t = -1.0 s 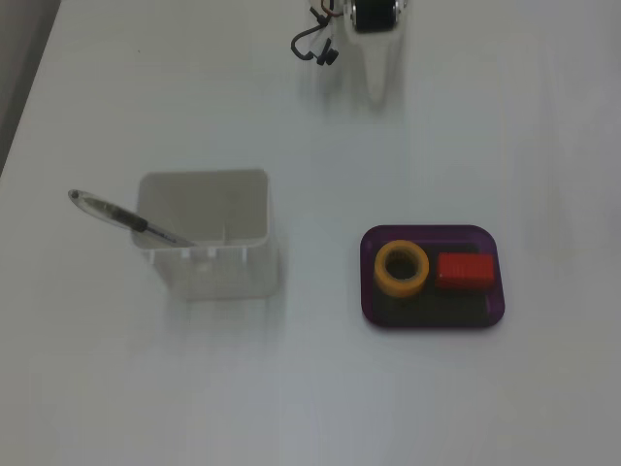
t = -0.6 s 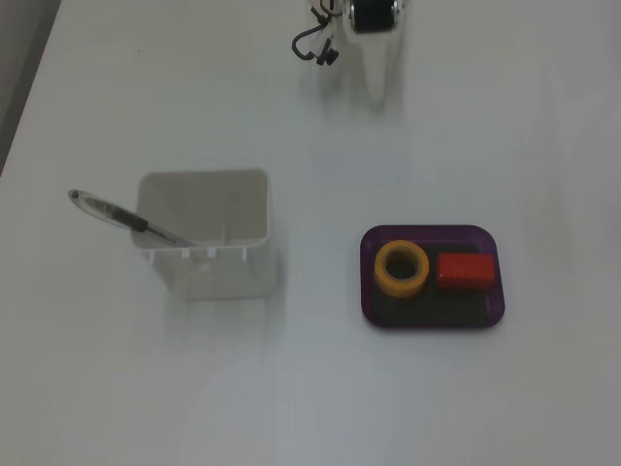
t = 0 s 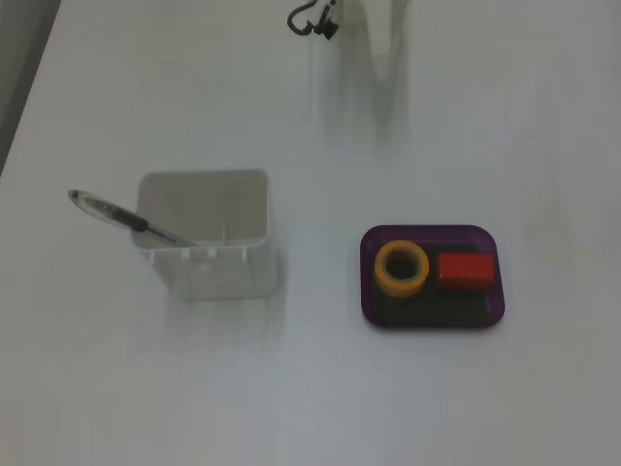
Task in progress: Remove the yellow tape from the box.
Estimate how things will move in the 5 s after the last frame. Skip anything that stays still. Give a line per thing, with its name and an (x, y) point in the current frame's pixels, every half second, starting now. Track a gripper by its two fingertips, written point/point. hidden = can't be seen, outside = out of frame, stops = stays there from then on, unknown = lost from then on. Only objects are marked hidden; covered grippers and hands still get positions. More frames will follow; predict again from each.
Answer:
yellow tape roll: (402, 269) (402, 269) (402, 269) (402, 269) (402, 269) (402, 269) (402, 269) (402, 269) (402, 264) (409, 240) (411, 212)
white robot gripper: (382, 81)/(382, 77) (418, 151)/(417, 146) (436, 218)/(435, 212) (423, 237)/(423, 221) (411, 256)/(412, 230) (407, 260)/(408, 232) (406, 260)/(407, 233) (405, 261)/(406, 233) (404, 259)/(406, 236) (410, 232)/(411, 221) (411, 204)/(412, 194)

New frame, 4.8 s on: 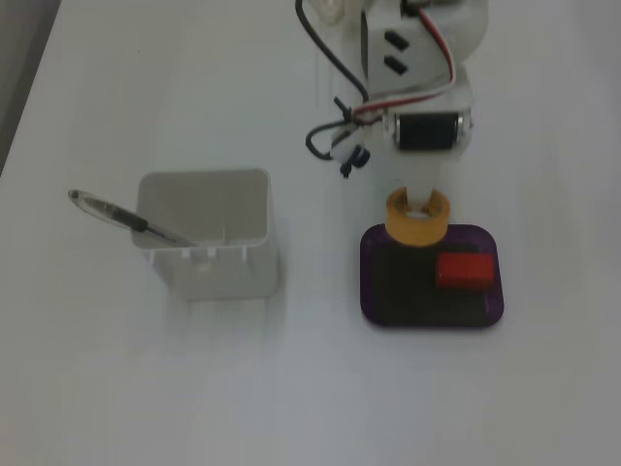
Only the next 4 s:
yellow tape roll: (417, 217) (402, 204) (386, 192) (371, 180) stops
white robot gripper: (418, 209)/(418, 199) (401, 197)/(402, 185) (385, 186)/(385, 172) (368, 175)/(369, 158) (373, 85)/(373, 64) (369, 117)/(370, 99) (369, 111)/(369, 102) stops

